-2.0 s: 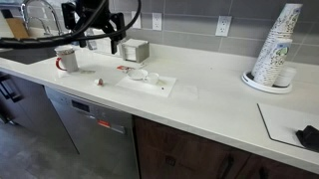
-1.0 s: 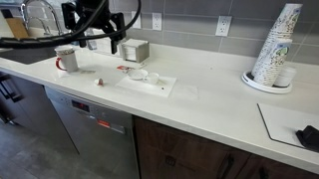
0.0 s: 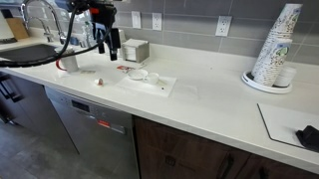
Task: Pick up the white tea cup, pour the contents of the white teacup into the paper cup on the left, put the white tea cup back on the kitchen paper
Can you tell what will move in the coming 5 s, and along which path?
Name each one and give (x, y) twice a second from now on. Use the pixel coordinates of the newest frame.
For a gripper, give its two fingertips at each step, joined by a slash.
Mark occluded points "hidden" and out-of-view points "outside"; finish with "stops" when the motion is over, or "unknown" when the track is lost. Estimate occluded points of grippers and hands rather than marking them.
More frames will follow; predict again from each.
white teacup: (152, 78) (152, 78) (152, 78) (152, 78) (152, 78) (152, 78) (152, 78) (152, 78) (152, 79) (146, 69) (132, 50)
gripper: (114, 60)/(102, 54) (129, 60)/(123, 55) (130, 59)/(124, 55) (128, 64)/(124, 59) (132, 76)/(130, 70) (139, 81)/(137, 74) (143, 83)/(141, 75) (146, 84)/(145, 80) (147, 82)/(146, 81) (146, 76)/(146, 75) (132, 56)/(131, 55)

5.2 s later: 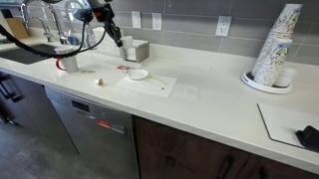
white teacup: (126, 42) (99, 31) (85, 28) (81, 26) (61, 20) (52, 25) (58, 30) (65, 40) (67, 47) (67, 51) (65, 50)
gripper: (121, 47)/(120, 46) (93, 35)/(92, 35) (81, 32)/(79, 32) (79, 30)/(77, 30) (56, 23)/(54, 23) (46, 26)/(43, 25) (44, 35)/(42, 34) (45, 42)/(43, 41) (46, 42)/(43, 40) (41, 36)/(39, 35) (38, 31)/(36, 29)

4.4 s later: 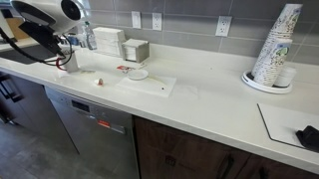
white teacup: (67, 51) (65, 50) (64, 50) (62, 49) (61, 49) (61, 49) (60, 48) (60, 48) (60, 49) (61, 45) (65, 33)
gripper: (42, 38)/(40, 36) (39, 32)/(36, 30) (35, 24)/(33, 22) (31, 20)/(29, 18) (33, 18)/(30, 16) (34, 19)/(32, 17) (33, 7)/(31, 5) (29, 5)/(27, 3) (30, 6)/(28, 4) (31, 13)/(29, 10) (29, 8)/(27, 6)

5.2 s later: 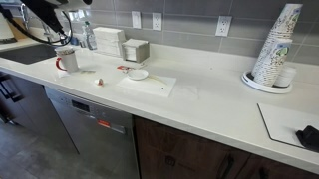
white teacup: (66, 27) (80, 19) (88, 21) (96, 25) (108, 35) (131, 61) (141, 73) (143, 78) (143, 81) stops
gripper: (29, 6)/(26, 4) (44, 18)/(41, 16) (70, 29)/(68, 27) (83, 32)/(81, 31) (104, 41)/(102, 40) (126, 69)/(124, 69) (136, 79)/(135, 79) (138, 83)/(137, 82) (138, 85)/(135, 82) (141, 76)/(132, 69) (152, 67)/(140, 60)

